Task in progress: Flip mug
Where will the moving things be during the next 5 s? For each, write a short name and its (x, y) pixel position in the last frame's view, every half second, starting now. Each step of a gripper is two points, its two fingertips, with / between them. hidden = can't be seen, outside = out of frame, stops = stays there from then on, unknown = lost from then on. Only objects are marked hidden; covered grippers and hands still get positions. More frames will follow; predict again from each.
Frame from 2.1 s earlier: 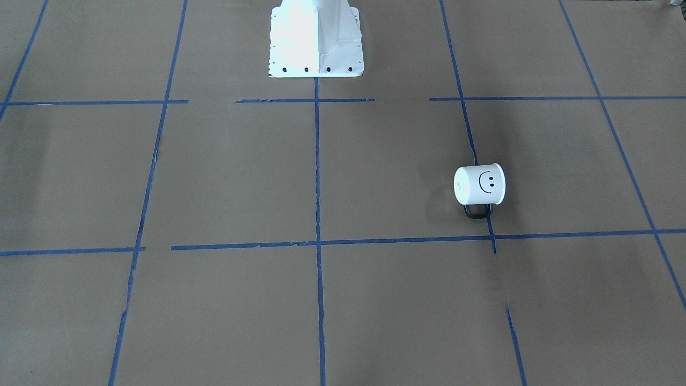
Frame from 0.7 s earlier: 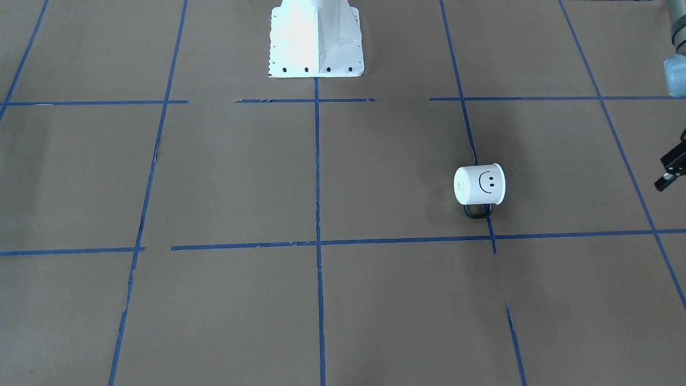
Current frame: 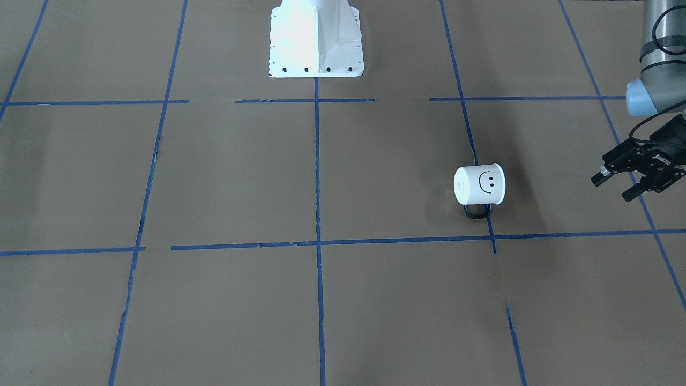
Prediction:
white smiley mug: (479, 188) (479, 188) (479, 188) (479, 188) (479, 188) (479, 188) (477, 187) (465, 188) (443, 190) (421, 192) (392, 191)
robot's left gripper: (626, 200)/(596, 185) (601, 191)/(579, 180) (572, 189)/(555, 181) (549, 187)/(539, 178) (524, 183)/(521, 173) (496, 182)/(492, 172) (486, 185)/(482, 176) (465, 183)/(464, 182) (441, 178)/(441, 177) (410, 186)/(408, 186) (362, 191)/(360, 191)

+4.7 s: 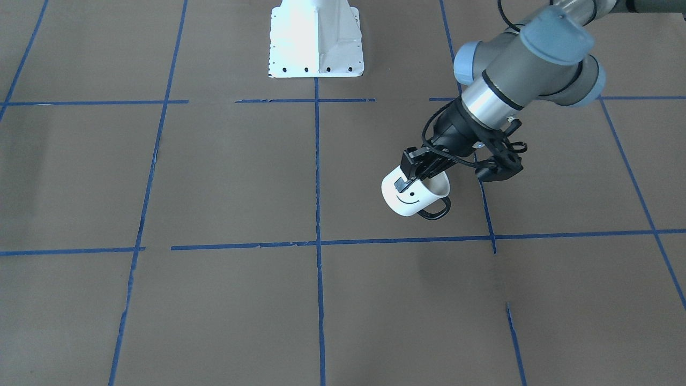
white smiley mug: (415, 193) (382, 190) (349, 188) (324, 185) (321, 183) (318, 181) stops
robot's left gripper: (398, 192)/(396, 192) (352, 188)/(350, 188) (312, 189)/(310, 189) (305, 192)/(303, 192) (303, 188)/(300, 188) (308, 183)/(292, 185) (319, 166)/(276, 167) (382, 147)/(333, 143) (491, 176)/(445, 170) (621, 185)/(573, 177) outside/(646, 170)

